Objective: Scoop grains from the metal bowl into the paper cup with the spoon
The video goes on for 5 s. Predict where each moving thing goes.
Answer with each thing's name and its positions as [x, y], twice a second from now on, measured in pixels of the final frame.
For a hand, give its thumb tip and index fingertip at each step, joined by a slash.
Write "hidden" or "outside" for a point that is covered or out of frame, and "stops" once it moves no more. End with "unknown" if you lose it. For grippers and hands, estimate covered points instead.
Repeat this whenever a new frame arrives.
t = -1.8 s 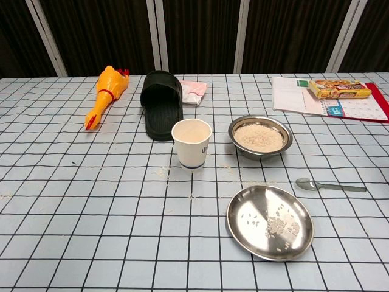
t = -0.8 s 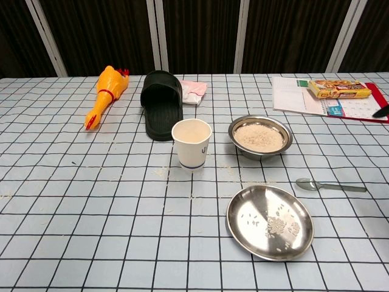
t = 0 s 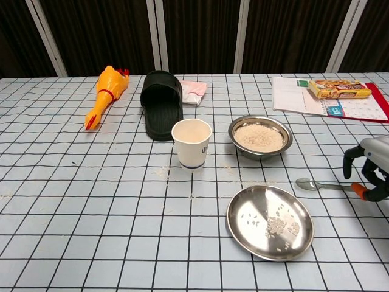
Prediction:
clear gray plastic spoon: [331, 186] [331, 186] [331, 186] [331, 186] [331, 186] [331, 186] [331, 186] [332, 187] [332, 186] [334, 175] [328, 142]
five-fingered robot hand: [353, 186]/[347, 177] [353, 187]/[348, 179] [351, 189]/[345, 178] [351, 191]/[343, 178] [351, 193]/[343, 179] [351, 193]/[345, 181] [351, 193]/[347, 183] [351, 193]/[350, 186] [352, 192]/[353, 185] [355, 180]/[356, 173] [349, 144]/[349, 138]

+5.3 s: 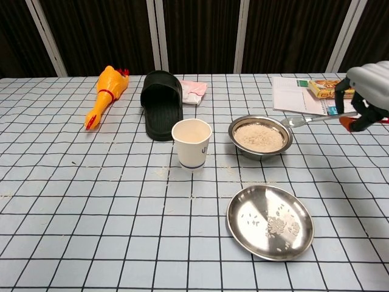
clear gray plastic spoon: [319, 119] [299, 115] [295, 117] [294, 116] [293, 120] [294, 117] [296, 118] [291, 123] [289, 125] [296, 128] [299, 130]
five-fingered robot hand: [340, 119]/[340, 113] [319, 111]/[319, 105] [314, 109]/[312, 104] [312, 107]/[310, 101] [309, 111]/[307, 105] [311, 108]/[308, 102] [313, 110]/[310, 104] [308, 116]/[306, 109] [309, 120]/[307, 114] [314, 128]/[315, 122] [316, 132]/[317, 125]

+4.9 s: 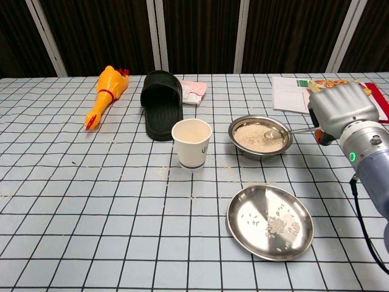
clear gray plastic spoon: [300, 131] [297, 127] [292, 117] [295, 115] [294, 120] [290, 128] [294, 126] [301, 128] [298, 123] [277, 102] [240, 95]
five-fingered robot hand: [317, 133]/[317, 126] [314, 127]/[315, 120] [312, 112]/[310, 106] [312, 106]/[308, 101] [310, 110]/[307, 105] [306, 119]/[303, 113] [312, 122]/[311, 115] [318, 131]/[320, 124] [314, 128]/[315, 121] [297, 104]/[297, 97] [262, 91]/[261, 85]

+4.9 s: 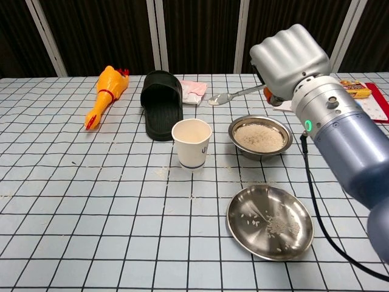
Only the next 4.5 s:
clear gray plastic spoon: [243, 92] [229, 103] [220, 111] [215, 110] [211, 107] [221, 95] [249, 84] [274, 135] [285, 171] [285, 187]
five-fingered robot hand: [266, 90]/[264, 84] [250, 96]/[247, 90] [238, 101]/[234, 95] [231, 99]/[227, 93] [227, 93]/[222, 89] [238, 82]/[234, 76] [271, 72]/[267, 66] [297, 125]/[292, 119] [309, 161]/[305, 155] [319, 182]/[304, 162]

